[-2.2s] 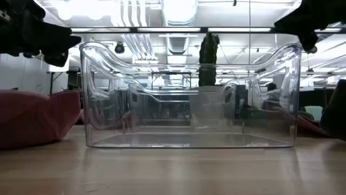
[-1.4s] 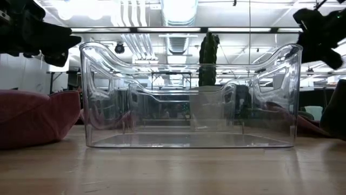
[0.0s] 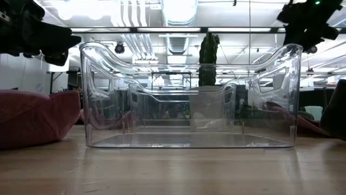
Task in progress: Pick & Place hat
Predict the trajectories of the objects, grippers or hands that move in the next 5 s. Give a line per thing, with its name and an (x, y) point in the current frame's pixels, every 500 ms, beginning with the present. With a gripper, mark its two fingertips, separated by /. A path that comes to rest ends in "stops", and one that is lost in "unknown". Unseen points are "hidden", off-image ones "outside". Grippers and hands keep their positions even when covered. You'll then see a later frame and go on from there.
dark green cap: (263, 118) (263, 118) (263, 118) (263, 118) (263, 118) (262, 116) (262, 113) (261, 110) (263, 81) (254, 22) (253, 5)
robot's right gripper: (282, 56)/(292, 58) (285, 76)/(304, 77) (282, 97)/(302, 97) (282, 107)/(301, 105) (284, 110)/(306, 109) (289, 121)/(310, 121) (293, 123)/(298, 123) (291, 100)/(291, 100) (297, 73)/(297, 73) (286, 30)/(286, 30) outside

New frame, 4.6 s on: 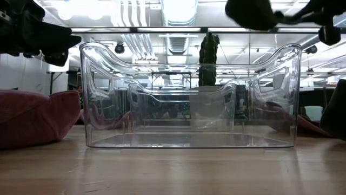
dark green cap: (251, 10) (253, 4) (254, 1) hidden hidden (180, 8) (180, 24) (182, 45) (184, 63) (187, 91) (186, 104)
robot's right gripper: (287, 21)/(287, 21) outside (274, 14)/(274, 15) outside outside (221, 6)/(221, 7) (219, 35)/(219, 36) (220, 54)/(220, 54) (221, 57)/(221, 58) (221, 60)/(221, 65) (229, 45)/(228, 55)

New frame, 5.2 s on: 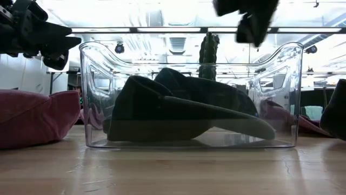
robot's right gripper: (262, 34)/(259, 44) (340, 10)/(337, 20) outside outside outside outside outside outside outside outside outside

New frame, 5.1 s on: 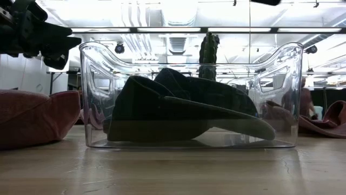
dark green cap: (185, 108) (185, 108) (185, 108) (185, 108) (194, 108) stops
dark green cap: hidden hidden hidden (194, 47) (208, 70) (206, 76) (207, 79) (208, 83) (210, 85) stops
clear plastic bin: (191, 101) (191, 101) (191, 101) (191, 101) (204, 100) stops
robot's left gripper: (79, 41)/(72, 33) (79, 41)/(72, 33) (79, 40)/(72, 33) (79, 40)/(72, 33) (79, 40)/(72, 33) (79, 40)/(72, 33) (79, 40)/(72, 33) (79, 40)/(72, 33) (79, 40)/(72, 33) (79, 39)/(72, 31) outside
robot's right gripper: outside outside (194, 22)/(194, 23) (193, 42)/(193, 42) (204, 64)/(203, 64) (198, 63)/(196, 64) (206, 50)/(200, 59) (190, 36)/(186, 43) (181, 59)/(181, 59) (206, 10)/(205, 11) outside

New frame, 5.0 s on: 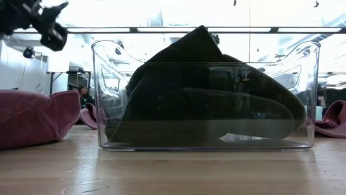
robot's left gripper: (67, 0)/outside outside outside outside outside outside outside outside outside outside outside

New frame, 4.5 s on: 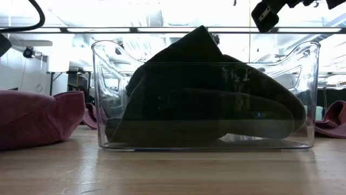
pink cap: (32, 119) (35, 118) (37, 117) (36, 117) (27, 112) (53, 57) (99, 20) (136, 5) (139, 8) stops
robot's left gripper: outside outside outside outside outside outside/(0, 7) (81, 1)/(81, 1) outside outside stops
robot's right gripper: outside outside outside outside outside outside outside outside outside/(175, 2) outside outside

